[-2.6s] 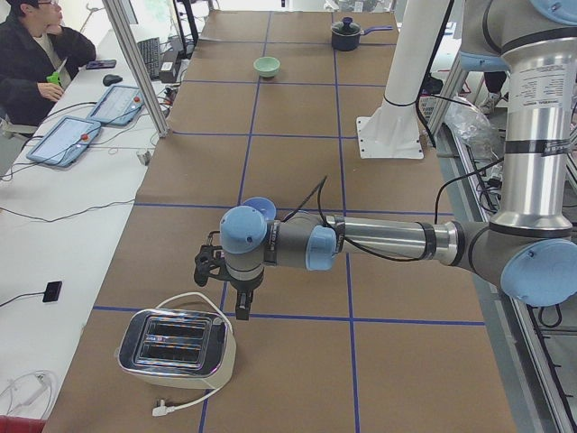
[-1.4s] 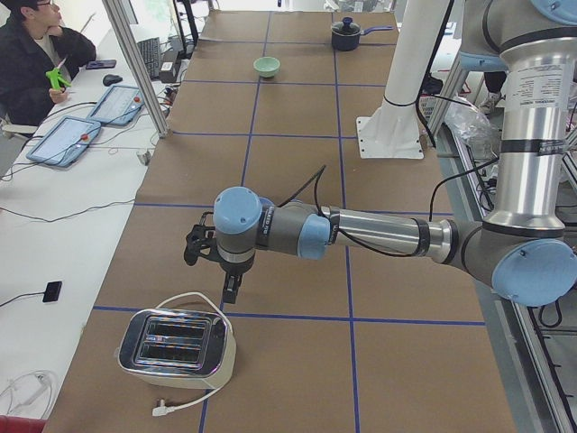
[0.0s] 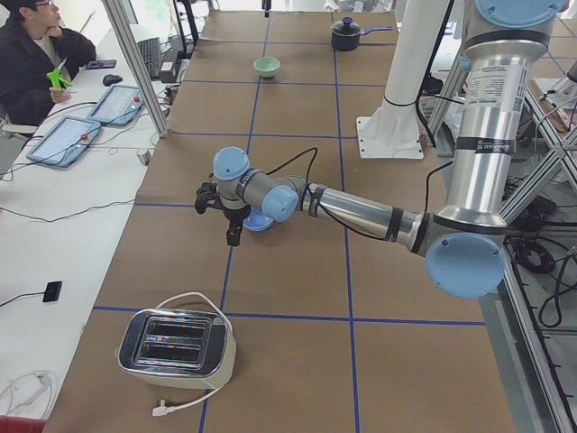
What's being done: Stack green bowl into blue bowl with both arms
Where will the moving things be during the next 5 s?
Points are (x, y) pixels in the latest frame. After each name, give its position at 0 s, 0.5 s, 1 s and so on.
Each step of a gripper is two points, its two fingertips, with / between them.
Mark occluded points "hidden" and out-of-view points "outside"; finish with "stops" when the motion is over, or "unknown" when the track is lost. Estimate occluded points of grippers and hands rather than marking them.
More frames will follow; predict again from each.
blue bowl: (259, 214) (258, 210) (258, 206) (258, 203) (252, 168) (262, 148) (279, 134) (288, 127) stops
left gripper: (233, 245)/(234, 240) (238, 237)/(240, 232) (244, 228)/(245, 224) (249, 219)/(250, 217) (247, 183)/(248, 180) (260, 161)/(260, 158) (277, 146)/(278, 143) (286, 138)/(286, 135) (284, 138)/(284, 135) (278, 142)/(279, 138) (257, 164)/(258, 160)

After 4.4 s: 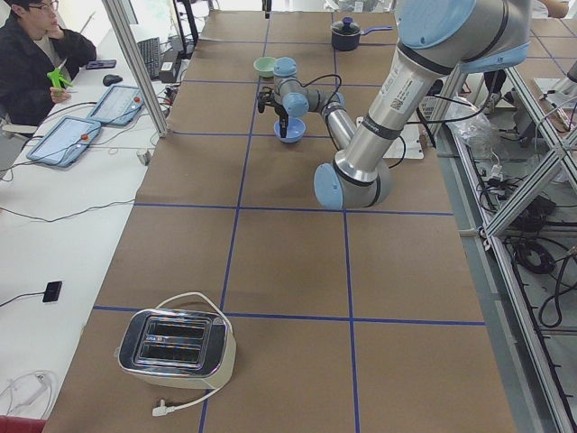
green bowl: (267, 67) (267, 67) (267, 67) (267, 67) (267, 67) (267, 67) (266, 66) (267, 76) (268, 88) (269, 101) (277, 110)
left gripper: (283, 138)/(283, 134) (261, 156)/(262, 153) (246, 216)/(249, 212) (232, 283)/(237, 278) (227, 313)/(235, 308) (228, 316)/(236, 310) (228, 316)/(236, 310) (232, 317)/(239, 312) (238, 319)/(242, 315) (244, 321)/(245, 317) (244, 321)/(245, 317)
right gripper: (267, 19)/(267, 17) (268, 21)/(268, 20) (267, 32)/(268, 31) (267, 45)/(268, 43) (265, 56)/(266, 54) (263, 61)/(264, 59) (262, 60)/(263, 59) (265, 69)/(266, 68) (269, 82)/(269, 81) (272, 95)/(272, 93) (279, 103)/(279, 101)

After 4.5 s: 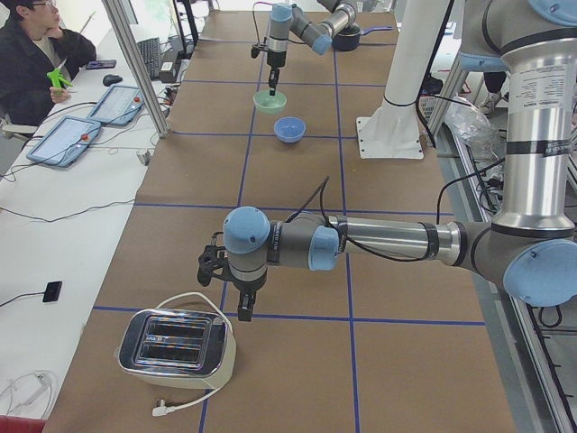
green bowl: (270, 102) (277, 111) (285, 120) (289, 125) stops
right gripper: (272, 96)/(272, 94) (280, 104)/(280, 102) (287, 112)/(287, 110) (291, 117)/(291, 115) (291, 118)/(291, 116) (289, 118)/(289, 116) (283, 113)/(284, 110) (260, 72)/(261, 70) (245, 45)/(246, 43) outside outside

